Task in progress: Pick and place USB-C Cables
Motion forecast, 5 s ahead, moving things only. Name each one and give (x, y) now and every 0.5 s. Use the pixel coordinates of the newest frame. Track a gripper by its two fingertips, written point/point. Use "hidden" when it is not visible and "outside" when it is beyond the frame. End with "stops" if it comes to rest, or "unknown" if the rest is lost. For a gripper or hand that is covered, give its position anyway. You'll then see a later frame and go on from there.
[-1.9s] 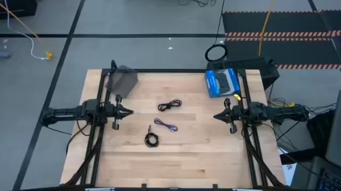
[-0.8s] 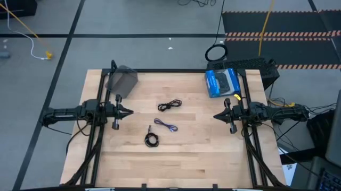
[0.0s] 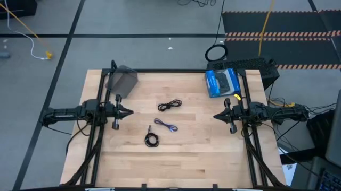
robot's left gripper: (134, 112)/(133, 113) (134, 112)/(133, 113) (134, 112)/(133, 113) (131, 110)/(131, 111) (119, 101)/(119, 102) (113, 95)/(112, 96) (114, 94)/(113, 95) (114, 91)/(114, 93) (116, 92)/(116, 93) (131, 108)/(130, 109) (148, 132)/(147, 134)
robot's right gripper: (213, 118)/(213, 118) (213, 118)/(213, 118) (213, 118)/(213, 118) (213, 118)/(213, 118) (213, 117)/(213, 117) (213, 113)/(213, 113) (216, 107)/(216, 107) (217, 98)/(217, 98) (205, 95)/(205, 95) (194, 105)/(194, 105) (194, 118)/(194, 118)

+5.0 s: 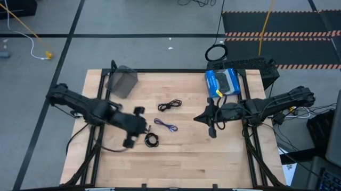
robot's left gripper: (148, 132)/(147, 134) (152, 144)/(150, 150) (152, 142)/(149, 150) (152, 142)/(150, 150) (152, 145)/(151, 147) (152, 136)/(152, 138) (141, 108)/(141, 110) (133, 81)/(134, 83) (129, 75)/(131, 76) (131, 82)/(133, 82) (133, 81)/(134, 82)

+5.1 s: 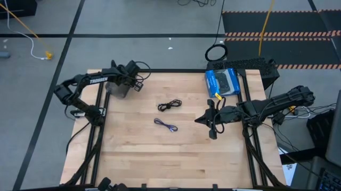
robot's left gripper: (133, 81)/(134, 82) (131, 77)/(132, 78) (129, 79)/(131, 80) (127, 77)/(131, 80) (134, 81)/(137, 83) (145, 98)/(147, 102) (149, 105)/(150, 109) (154, 107)/(154, 111) stops
robot's right gripper: (195, 120)/(195, 120) (195, 120)/(195, 120) (195, 121)/(195, 121) (193, 116)/(193, 116) (179, 113)/(179, 113) (169, 116)/(170, 112) (163, 124)/(164, 119) (163, 124)/(164, 119) (163, 126)/(163, 121) (163, 127)/(164, 121) (164, 129)/(165, 124)

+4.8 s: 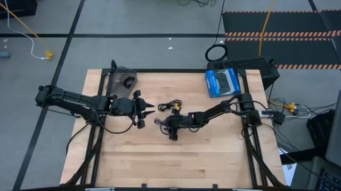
purple cable: (166, 125) (165, 125) (164, 125) (166, 126) (171, 123) (177, 121) (186, 123) (193, 117) (192, 110) (202, 107) (197, 109)
robot's left gripper: (155, 106)/(155, 111) (155, 106)/(155, 111) (155, 106)/(155, 111) (155, 106)/(155, 111) (155, 106)/(155, 111) (155, 106)/(155, 111) (155, 106)/(155, 111) (155, 106)/(156, 110) (157, 105)/(157, 110) (157, 104)/(158, 109) (166, 103)/(166, 108)
robot's right gripper: (164, 129)/(164, 123) (164, 128)/(165, 124) (165, 127)/(165, 125) (166, 127)/(166, 126) (170, 124)/(170, 123) (179, 121)/(179, 120) (187, 124)/(187, 123) (194, 118)/(194, 117) (191, 111)/(191, 110) (203, 105)/(203, 104) (195, 107)/(195, 106)

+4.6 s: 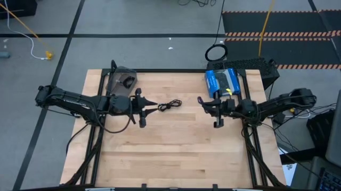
purple cable: (204, 106) (195, 110) (186, 114) (181, 117) (180, 116) (180, 117) (170, 105) (152, 87) (134, 76) hidden (123, 88)
robot's left gripper: (158, 104)/(159, 109) (170, 104)/(170, 108) (178, 105)/(179, 116) (179, 110)/(179, 117) (180, 114)/(179, 116) (179, 113)/(179, 114) (171, 103)/(171, 104) (151, 80)/(152, 81) (136, 69)/(137, 70) (126, 73)/(127, 74) (125, 80)/(126, 81)
robot's right gripper: (202, 105)/(202, 104) (192, 109)/(192, 107) (182, 114)/(182, 113) (180, 116)/(180, 115) (180, 116)/(180, 115) (182, 116)/(181, 111) (188, 104)/(190, 95) (189, 98)/(191, 90) stops

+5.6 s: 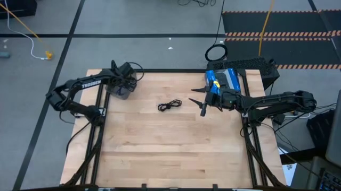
robot's left gripper: (124, 82)/(125, 82) (123, 79)/(127, 81) (125, 77)/(129, 79) (144, 77)/(148, 81) (156, 90)/(158, 95) (159, 96)/(162, 103) (161, 96)/(164, 104) (161, 96)/(164, 104) (161, 98)/(163, 106) (164, 100)/(165, 108) (169, 101)/(170, 109)
robot's right gripper: (189, 98)/(191, 90) (189, 98)/(191, 90) (187, 99)/(189, 92) (180, 103)/(182, 96) (174, 109)/(175, 102) (173, 111)/(173, 104) (173, 107)/(174, 104) (173, 107)/(173, 105) (174, 105)/(175, 104) (176, 102)/(176, 101) (177, 101)/(177, 101)

